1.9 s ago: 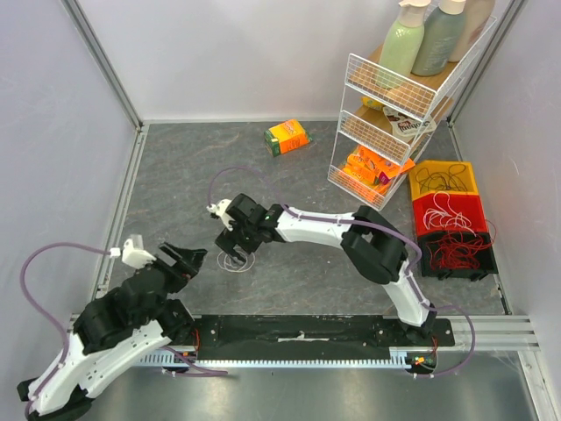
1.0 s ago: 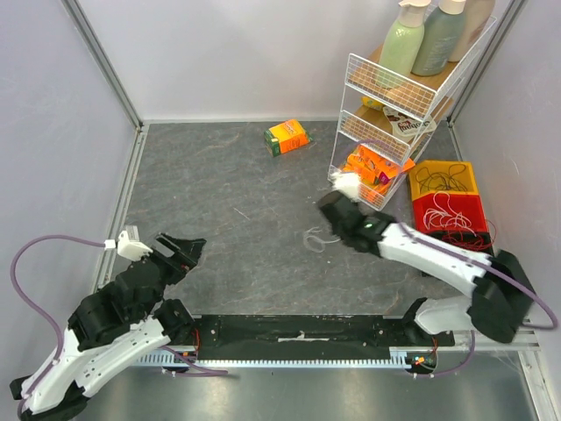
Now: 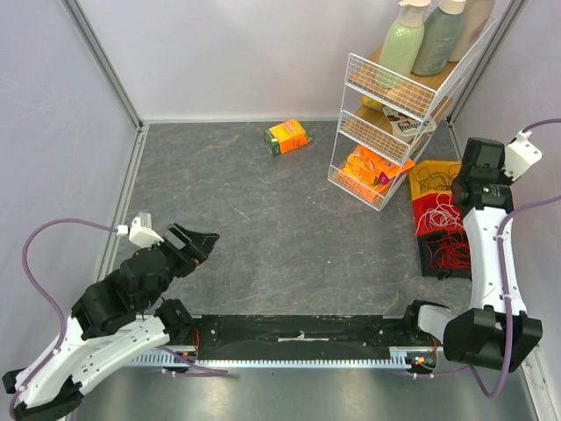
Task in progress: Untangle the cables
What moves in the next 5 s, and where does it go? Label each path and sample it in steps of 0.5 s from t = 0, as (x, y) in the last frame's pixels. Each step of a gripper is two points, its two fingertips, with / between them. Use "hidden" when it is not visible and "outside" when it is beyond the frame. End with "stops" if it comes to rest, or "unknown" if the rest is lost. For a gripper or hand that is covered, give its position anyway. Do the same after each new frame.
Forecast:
robot's left gripper: (199, 248)/(216, 235) (200, 248)/(217, 235) (203, 247)/(220, 235) (201, 248)/(218, 235) (201, 250)/(218, 238) (202, 251)/(219, 239) (202, 252)/(219, 239) (201, 252)/(217, 240) (200, 253)/(217, 241) (198, 254)/(213, 242) (192, 257)/(205, 246)
robot's right gripper: (490, 189)/(490, 189) (501, 188)/(501, 188) (471, 215)/(471, 215) (460, 215)/(467, 221) (450, 201)/(462, 212) (451, 221)/(461, 232) (455, 225)/(466, 238) (457, 228)/(466, 237) (459, 229)/(464, 236) (463, 239)/(463, 239) (455, 255)/(455, 255)

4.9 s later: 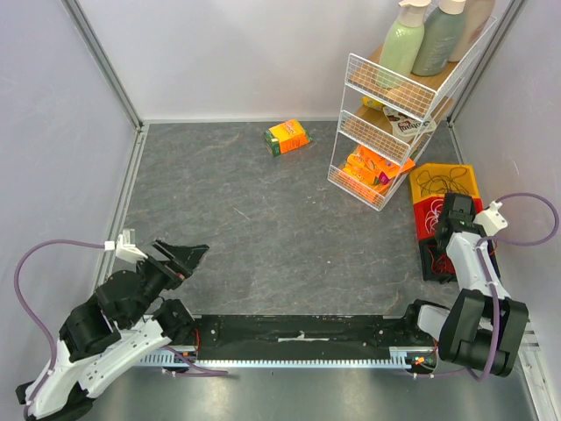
robot's right gripper: (456, 254)/(456, 254) (459, 245)/(467, 256) (479, 224)/(499, 250) (487, 220)/(506, 244) (486, 230)/(497, 245) (491, 234)/(492, 235) (467, 238)/(467, 238) (465, 235)/(465, 235) (460, 250)/(460, 250) (451, 227)/(465, 245) (344, 225)/(376, 226)

